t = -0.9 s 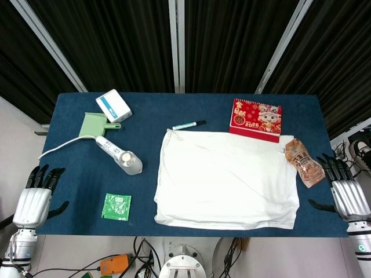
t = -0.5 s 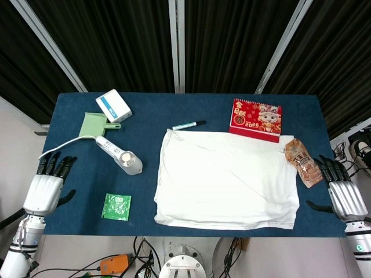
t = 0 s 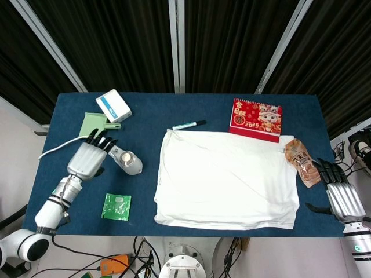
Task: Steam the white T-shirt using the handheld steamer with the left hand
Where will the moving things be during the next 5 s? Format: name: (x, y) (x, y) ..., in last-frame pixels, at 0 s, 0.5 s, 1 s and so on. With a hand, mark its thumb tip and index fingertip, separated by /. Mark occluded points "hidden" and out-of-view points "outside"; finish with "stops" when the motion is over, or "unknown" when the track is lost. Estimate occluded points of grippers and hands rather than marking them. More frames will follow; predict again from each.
white handheld steamer: (121, 156) (121, 156) (121, 156) (121, 156) (120, 157) (119, 162) (120, 163) (134, 165) (158, 170) (180, 177) (180, 172)
left hand: (104, 169)/(117, 141) (113, 162)/(125, 139) (114, 160)/(124, 141) (114, 158)/(122, 145) (112, 160)/(120, 149) (109, 167)/(118, 154) (112, 170)/(119, 157) (125, 171)/(133, 158) (149, 176)/(158, 165) (174, 182)/(183, 172) (176, 177)/(183, 166)
right hand: (305, 204)/(312, 161) (304, 204)/(310, 163) (303, 205)/(310, 164) (304, 205)/(310, 164) (304, 205)/(311, 164) (304, 205)/(311, 163) (304, 205)/(312, 164) (295, 212)/(297, 171) (288, 217)/(285, 177) (286, 218)/(283, 178) (284, 218)/(282, 178)

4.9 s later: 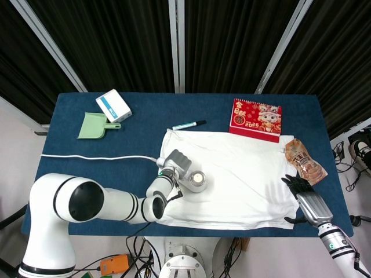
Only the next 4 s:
white handheld steamer: (184, 175) (163, 160) (172, 171) (182, 179) (166, 166) (150, 154) (139, 150) (133, 147) (133, 147)
left hand: (180, 180)/(187, 169) (160, 166)/(164, 155) (169, 176)/(176, 165) (178, 184)/(186, 173) (163, 172)/(167, 160) (147, 162)/(149, 149) (135, 157)/(137, 145) (129, 155)/(131, 135) (116, 152)/(118, 122)
right hand: (284, 218)/(281, 178) (285, 218)/(283, 178) (285, 218)/(283, 178) (286, 218)/(285, 179) (288, 218)/(287, 179) (287, 218)/(287, 178) (286, 218)/(285, 178) (286, 218)/(285, 178) (299, 209)/(302, 168)

